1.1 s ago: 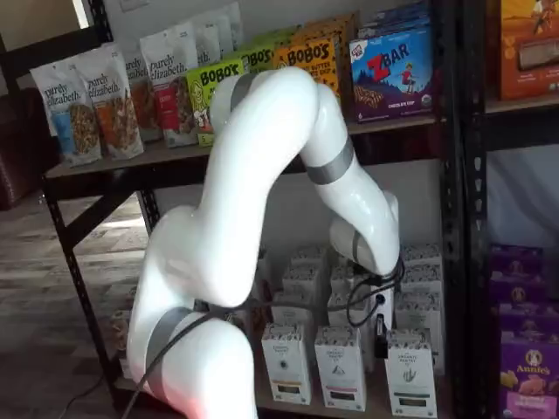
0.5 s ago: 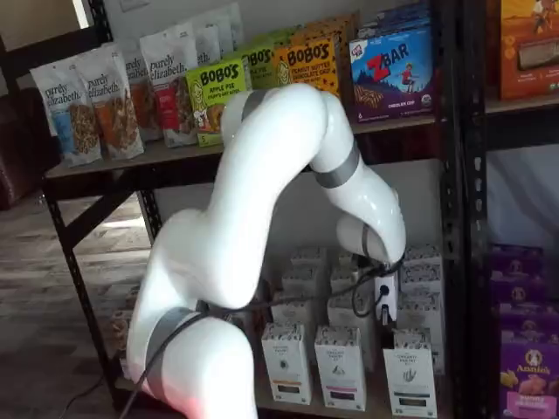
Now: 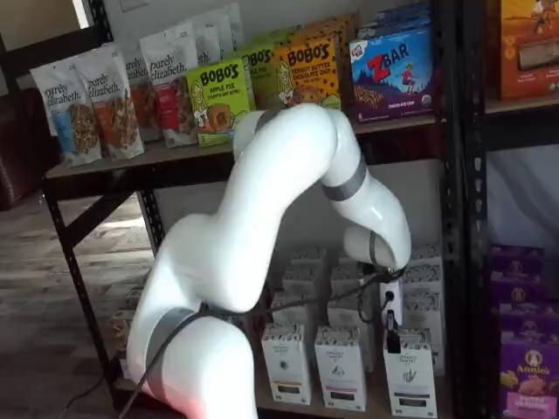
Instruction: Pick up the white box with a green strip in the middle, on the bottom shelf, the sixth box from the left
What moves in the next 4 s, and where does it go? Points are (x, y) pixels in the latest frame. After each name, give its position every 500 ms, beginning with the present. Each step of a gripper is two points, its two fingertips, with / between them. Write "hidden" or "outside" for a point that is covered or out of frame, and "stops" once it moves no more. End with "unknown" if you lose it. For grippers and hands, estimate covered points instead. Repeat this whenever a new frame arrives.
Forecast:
white box with green strip: (411, 374) (411, 374) (411, 374) (411, 374) (411, 374) (409, 377) (403, 378) (390, 375) (381, 368)
gripper: (394, 347)/(395, 318) (398, 350)/(399, 322) (401, 356)/(402, 329) (402, 360)/(403, 335) (403, 359)/(403, 338) (402, 358)/(402, 341) (394, 362)/(395, 344) (382, 356)/(383, 336) (370, 345)/(371, 325)

